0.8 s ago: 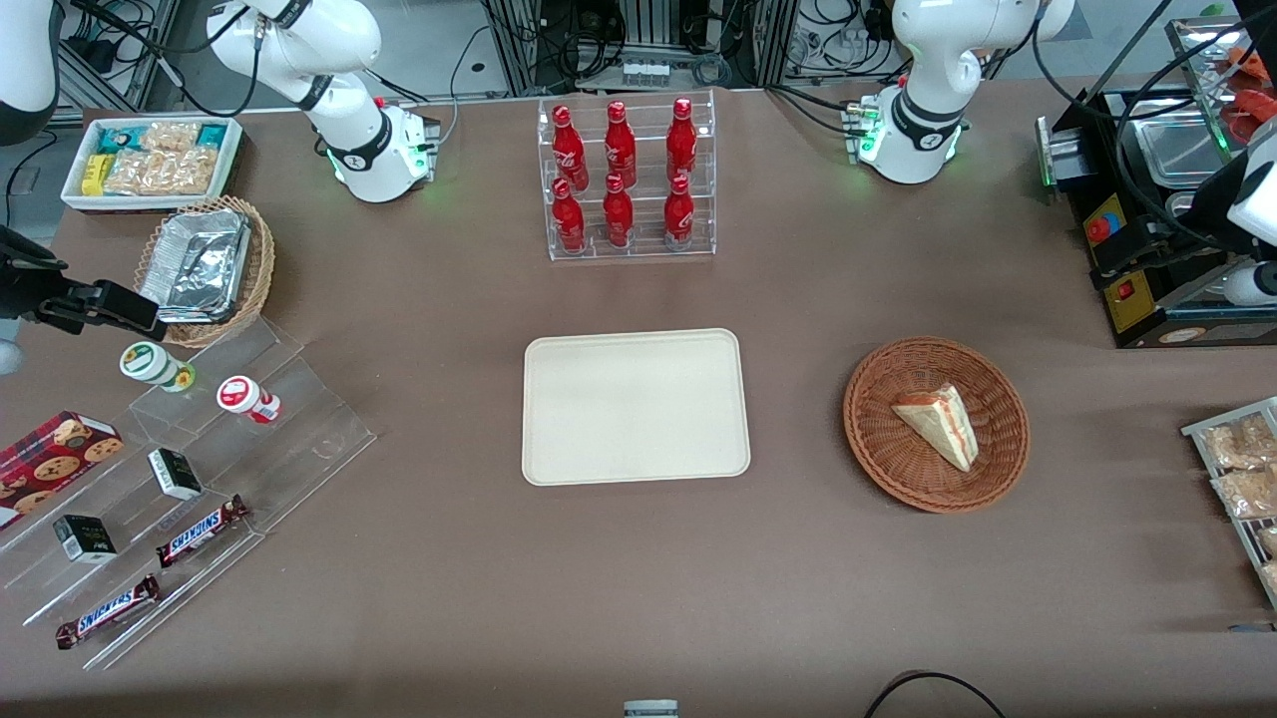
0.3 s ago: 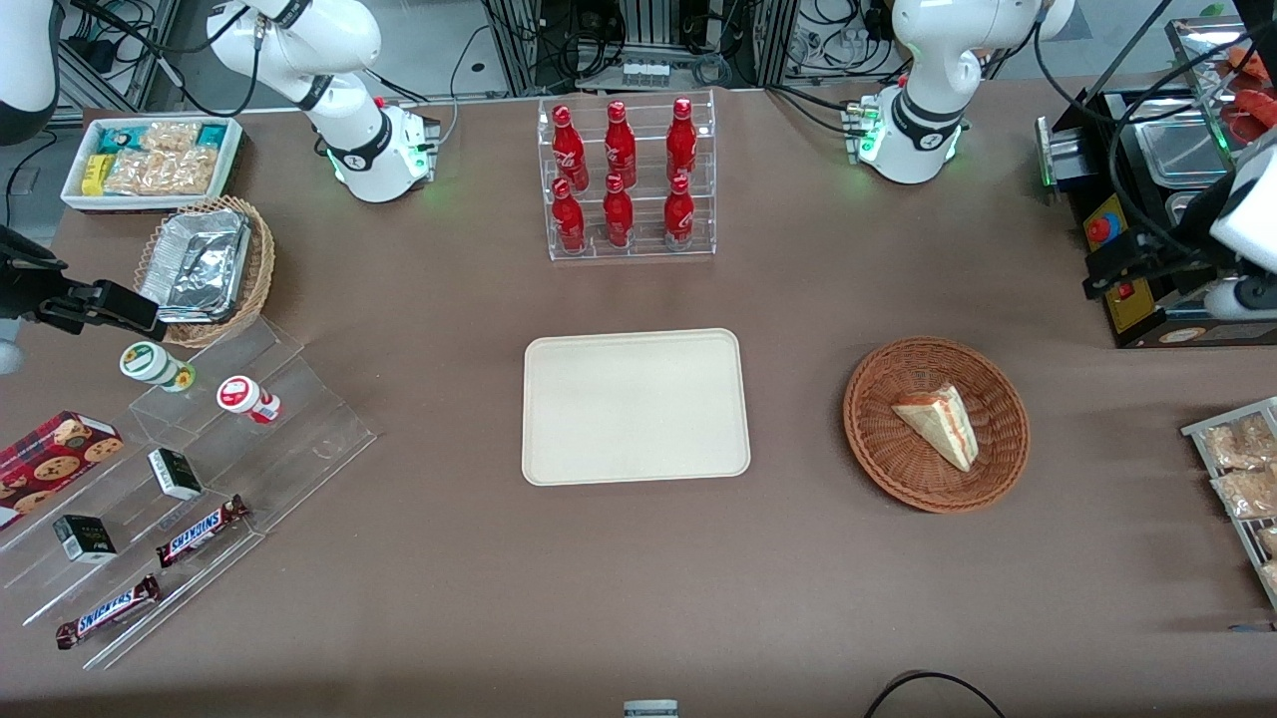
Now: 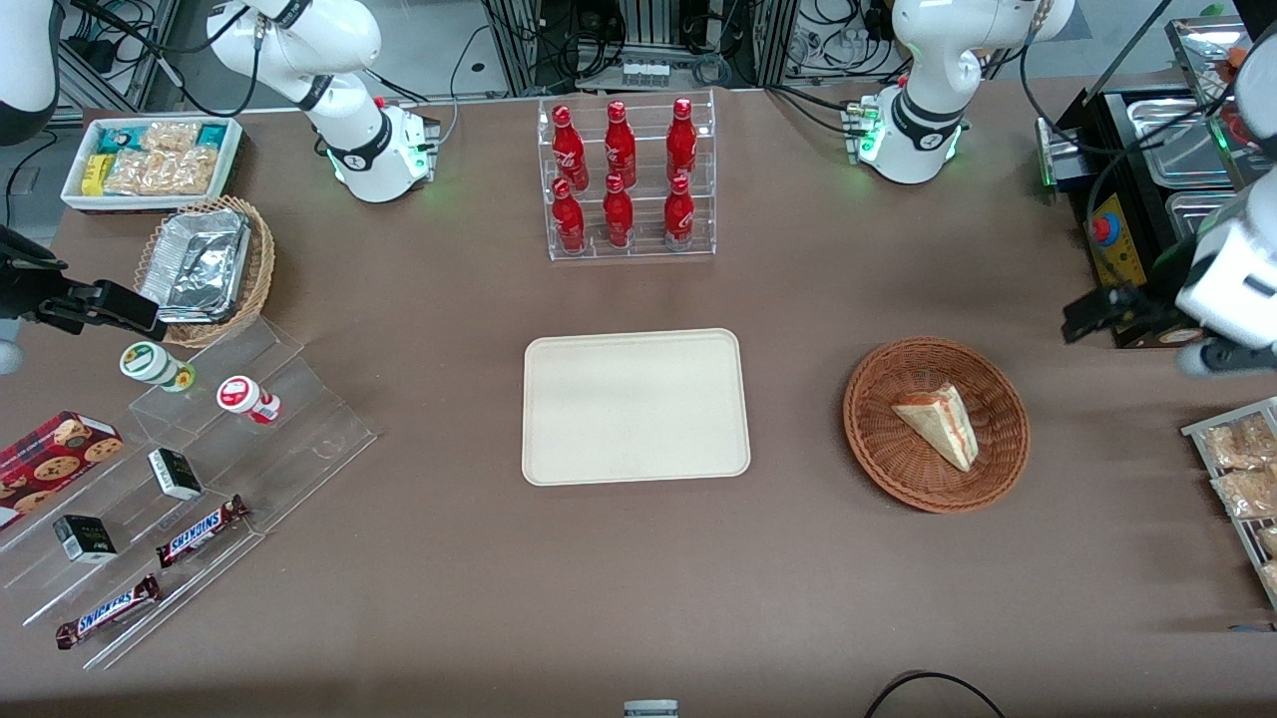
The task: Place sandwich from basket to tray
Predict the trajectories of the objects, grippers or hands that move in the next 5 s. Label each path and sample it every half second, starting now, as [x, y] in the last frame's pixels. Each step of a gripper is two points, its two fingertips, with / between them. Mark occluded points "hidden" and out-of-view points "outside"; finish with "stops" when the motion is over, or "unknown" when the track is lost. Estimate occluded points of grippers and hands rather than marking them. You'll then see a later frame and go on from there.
triangular sandwich: [942, 423] [942, 423] [942, 423] [942, 423] [942, 423] [942, 424] [942, 426] [943, 421] [883, 414] [774, 411] [691, 408]
right gripper: [1066, 313]/[1066, 337] [1008, 380]/[1012, 398] [963, 416]/[970, 430] [938, 419]/[947, 433] [928, 416]/[938, 430] [920, 416]/[930, 430] [919, 415]/[929, 428] [922, 404]/[932, 419] [858, 383]/[869, 399] [753, 388]/[773, 395] [677, 399]/[705, 399]

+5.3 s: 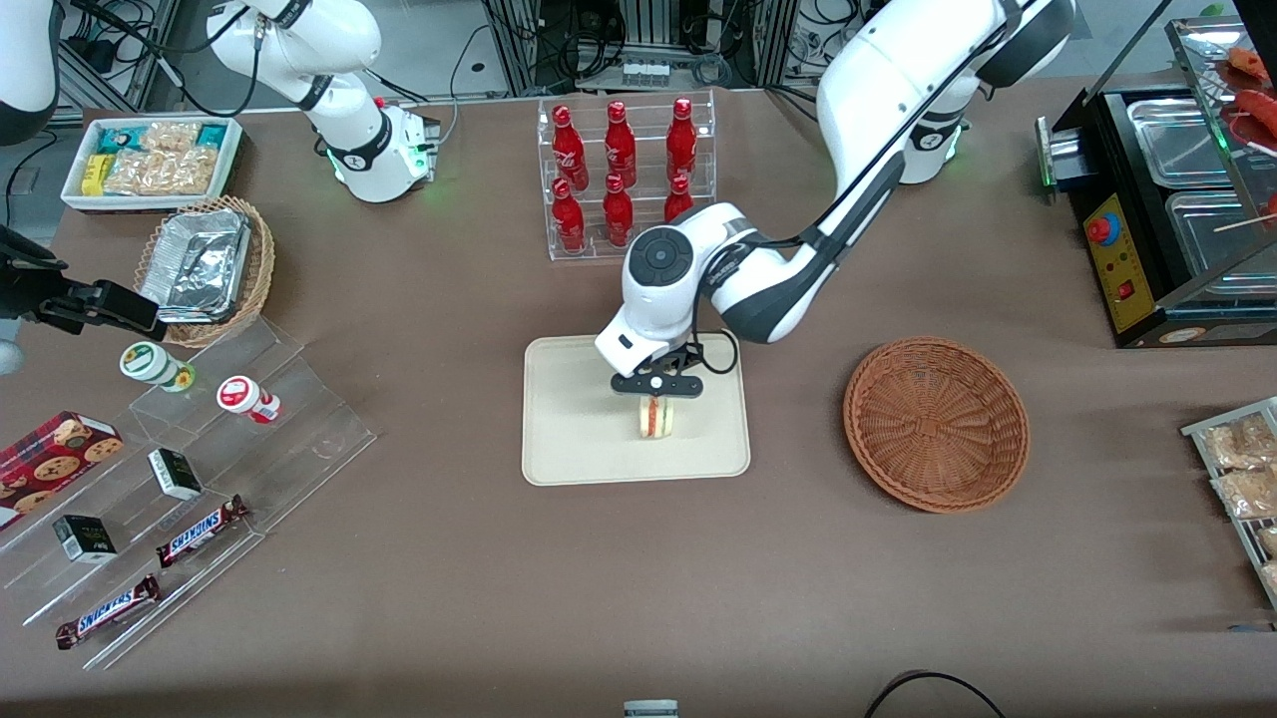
right gripper: [641, 395]/[668, 395] [630, 390]/[658, 390] [628, 388]/[656, 388] [624, 386]/[654, 386] [626, 383]/[657, 387] [675, 374]/[691, 393] [798, 357]/[810, 381] [874, 330]/[886, 354] [950, 304]/[957, 329] [1025, 278]/[1028, 305] [1073, 261]/[1073, 289]

